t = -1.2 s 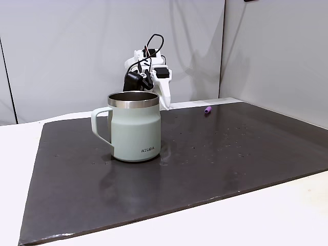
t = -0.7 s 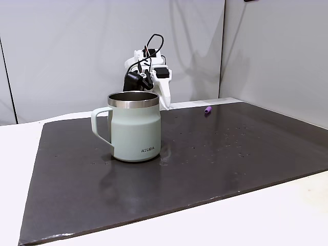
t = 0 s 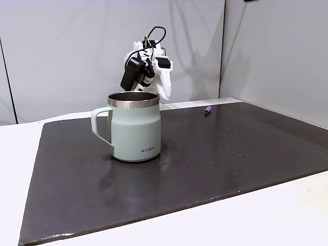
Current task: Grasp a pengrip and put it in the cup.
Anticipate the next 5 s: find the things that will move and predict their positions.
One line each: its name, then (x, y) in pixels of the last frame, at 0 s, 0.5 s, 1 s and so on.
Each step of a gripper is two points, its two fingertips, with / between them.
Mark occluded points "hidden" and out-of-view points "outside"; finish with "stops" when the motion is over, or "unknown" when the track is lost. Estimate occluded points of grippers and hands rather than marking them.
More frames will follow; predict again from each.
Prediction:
purple pen grip: (208, 110) (208, 110) (208, 110) (208, 110) (208, 110) (208, 110) (208, 110) (208, 110) (208, 110) (208, 106) (202, 97)
white robot gripper: (166, 99)/(169, 100) (177, 91)/(179, 91) (192, 92)/(194, 91) (200, 99)/(202, 97) (204, 103)/(206, 103) (206, 101)/(209, 102) (203, 103)/(211, 106) (199, 108)/(214, 113) (204, 110)/(216, 113) (206, 105)/(211, 107) (200, 97)/(205, 98)

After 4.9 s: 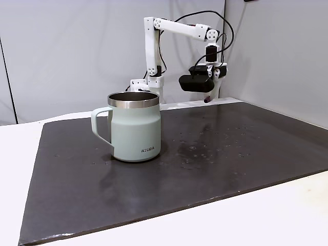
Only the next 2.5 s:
purple pen grip: (208, 99) (179, 89) (151, 78) hidden hidden hidden
white robot gripper: (206, 98)/(211, 100) (177, 89)/(183, 90) (149, 80)/(154, 79) (140, 77)/(148, 73) (136, 77)/(147, 68) (132, 76)/(147, 64)

